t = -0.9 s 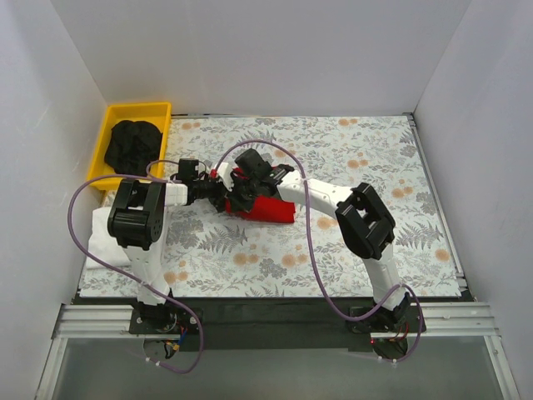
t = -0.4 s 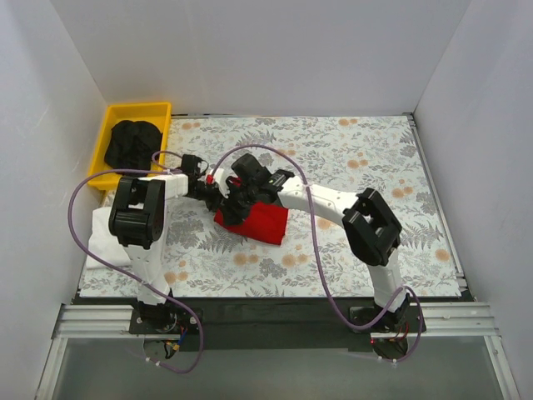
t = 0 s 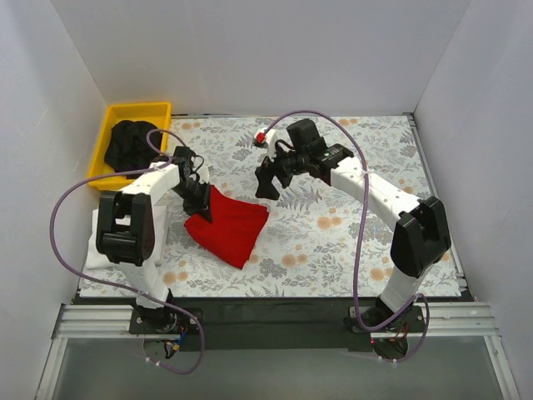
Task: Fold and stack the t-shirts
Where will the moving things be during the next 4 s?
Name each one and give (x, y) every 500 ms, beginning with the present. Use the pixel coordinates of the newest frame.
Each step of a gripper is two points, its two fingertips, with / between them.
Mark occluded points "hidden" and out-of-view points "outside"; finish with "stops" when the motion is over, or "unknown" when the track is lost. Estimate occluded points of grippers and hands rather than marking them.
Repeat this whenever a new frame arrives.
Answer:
red folded t-shirt: (227, 226) (187, 224) (165, 222) (150, 222) (142, 227) (136, 233) (132, 237) stops
robot's left gripper: (210, 222)/(212, 222) (174, 217)/(177, 217) (150, 211)/(153, 211) (138, 214)/(141, 214) (124, 223)/(127, 223) (112, 233)/(118, 233) (83, 217)/(106, 215) (141, 171)/(168, 179) (221, 173)/(243, 181)
robot's right gripper: (255, 195)/(265, 174) (267, 204)/(278, 184) (267, 204)/(278, 183) (268, 205)/(279, 184) (269, 207)/(279, 186) (270, 209)/(280, 189) (276, 217)/(287, 196) (305, 194)/(322, 178) (337, 205)/(358, 196)

